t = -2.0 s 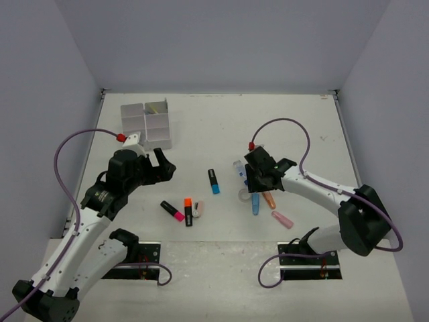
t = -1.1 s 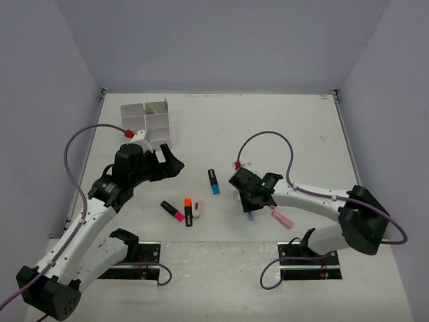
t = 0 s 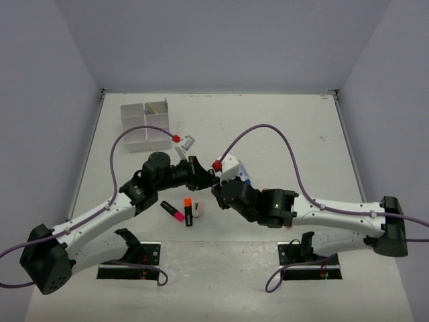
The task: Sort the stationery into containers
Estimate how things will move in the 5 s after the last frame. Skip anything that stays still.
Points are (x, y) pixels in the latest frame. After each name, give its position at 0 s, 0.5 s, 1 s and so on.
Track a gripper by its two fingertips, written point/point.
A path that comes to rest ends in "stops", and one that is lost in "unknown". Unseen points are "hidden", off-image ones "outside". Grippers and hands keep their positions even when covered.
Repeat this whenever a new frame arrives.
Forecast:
translucent orange correction tape: (269, 198) hidden (269, 198) (269, 198) (269, 198) (266, 198) (261, 197) (235, 188) (227, 180) (217, 166) (163, 119)
robot's left gripper: (219, 180)/(220, 180) (179, 136)/(181, 135) (144, 107)/(145, 106) (144, 112)/(154, 105) (137, 110)/(156, 94) (150, 138)/(170, 129) (162, 143)/(182, 139) (210, 164)/(223, 167) (228, 176)/(233, 178) (224, 165)/(225, 165) (146, 106)/(147, 106)
robot's right gripper: (214, 189)/(218, 186) (221, 181)/(246, 175) (237, 185)/(261, 180) (245, 184)/(269, 180) (258, 186)/(277, 186) (258, 198)/(272, 197) (261, 197)/(266, 196) (227, 187)/(232, 183) (225, 184)/(229, 180) (220, 185)/(239, 170) (252, 175)/(276, 172)

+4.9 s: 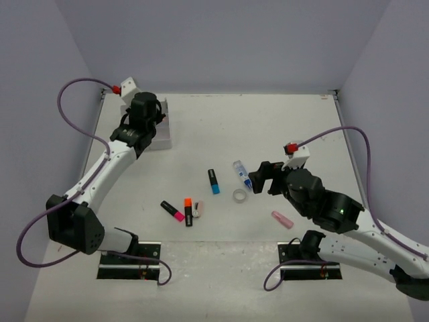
robot's left gripper: (154, 111)/(155, 110) (146, 108)/(147, 108) (148, 121)/(157, 113) (163, 117)/(184, 106) (177, 140)/(198, 138) (178, 146)/(199, 146) (188, 153)/(209, 156) (190, 158)/(211, 161) (182, 158)/(205, 161) (182, 158)/(205, 161) (178, 156)/(201, 159)
robot's right gripper: (249, 173)/(274, 170) (255, 179)/(279, 177) (257, 186)/(282, 184) (264, 213)/(289, 209) (263, 212)/(286, 213) (263, 215)/(276, 215) (270, 191)/(289, 206) (286, 201)/(298, 224) (278, 211)/(287, 231) (282, 219)/(288, 230) (280, 219)/(285, 226)

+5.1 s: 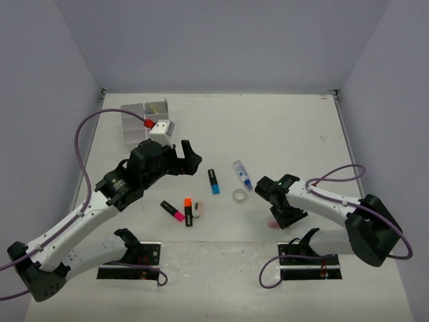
translucent pink correction tape: (280, 225) (280, 225) (277, 227) hidden hidden (227, 190) (221, 188) (191, 138) hidden hidden hidden
robot's left gripper: (177, 155)/(201, 158) (174, 153)/(198, 155) (171, 152)/(195, 155) (170, 154)/(194, 157) (185, 164)/(207, 166) (204, 186)/(220, 185) (222, 186)/(223, 185) (196, 136)/(198, 135) (151, 115)/(152, 114) (149, 116)/(154, 112) (141, 112)/(159, 98)
robot's right gripper: (280, 219)/(284, 227) (274, 222)/(280, 230) (273, 225)/(277, 229) (261, 213)/(265, 216) (236, 206)/(241, 207) (226, 198)/(231, 196) (219, 195)/(223, 193) (221, 192)/(243, 186) (237, 194)/(257, 190) (236, 200)/(255, 194) (230, 191)/(252, 188)

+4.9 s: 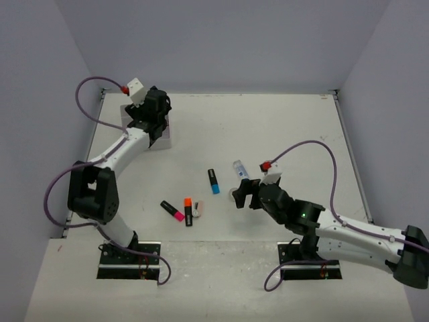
black highlighter with blue cap: (213, 181) (214, 181) (214, 181) (208, 179) (192, 167) (172, 143) hidden (158, 136) stops
robot's left gripper: (143, 115)/(159, 103) (138, 137)/(158, 125) (143, 161)/(165, 153) (179, 171)/(194, 168) (201, 170)/(202, 170) (155, 126)/(157, 125) (148, 124)/(150, 123) (146, 126)/(156, 119) (134, 121)/(153, 106) (128, 156)/(150, 146) (128, 162)/(151, 152)
robot's right gripper: (233, 193)/(255, 190) (213, 178)/(223, 176) (213, 186)/(220, 184) (207, 194)/(213, 191) (194, 181)/(200, 178) (210, 190)/(232, 182) (216, 189)/(239, 182) (214, 195)/(235, 186) (198, 203)/(207, 201) (187, 222)/(195, 220) (188, 217)/(196, 216)

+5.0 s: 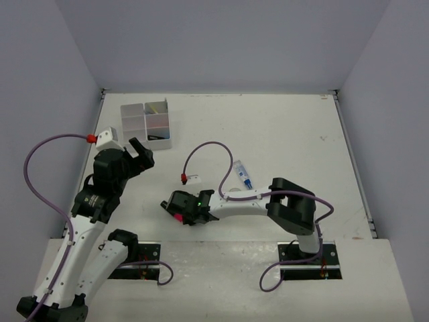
black highlighter with orange cap: hidden (188, 211) hidden (194, 180) (175, 153) hidden hidden hidden (156, 136) stops
robot's left gripper: (128, 162)/(151, 152) (128, 162)/(151, 152) (160, 169)/(178, 164) (193, 174)/(199, 174) (188, 155)/(190, 155) (140, 128)/(142, 126) (141, 125)/(143, 123) (139, 129)/(150, 117) (108, 124)/(124, 103) (98, 150)/(121, 134) (135, 169)/(156, 158)
robot's right gripper: (188, 217)/(196, 216) (184, 214)/(191, 212) (192, 204)/(197, 203) (191, 190)/(196, 188) (189, 188)/(213, 179) (216, 191)/(239, 185) (216, 194)/(239, 188) (213, 199)/(235, 191) (170, 202)/(185, 190) (173, 224)/(182, 213) (192, 216)/(195, 212)

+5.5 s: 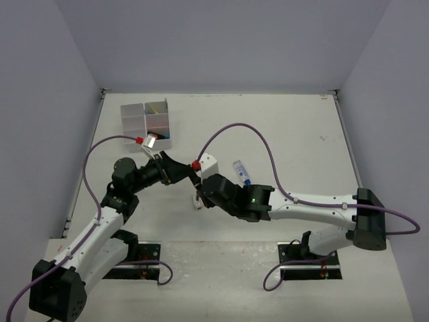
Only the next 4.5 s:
black highlighter with pink cap: (196, 180) (192, 171) (157, 133) hidden (158, 134) stops
small pink and white stapler: (198, 201) (198, 201) (198, 201) (198, 201) (198, 201) (198, 201) hidden hidden (204, 177) (205, 173)
robot's left gripper: (189, 170)/(195, 169) (191, 157)/(191, 157) (149, 129)/(149, 129) (148, 120)/(149, 119) (147, 130)/(157, 121) (129, 129)/(148, 114) (128, 155)/(150, 145) (163, 174)/(181, 169) (202, 178)/(207, 178) (205, 175)/(208, 175)
robot's right gripper: (199, 191)/(203, 188) (194, 190)/(216, 177) (224, 187)/(247, 180) (226, 192)/(249, 184) (225, 193)/(248, 185) (190, 199)/(211, 192) (188, 209)/(205, 203) (207, 202)/(214, 199) (202, 189)/(209, 185) (202, 189)/(214, 181)

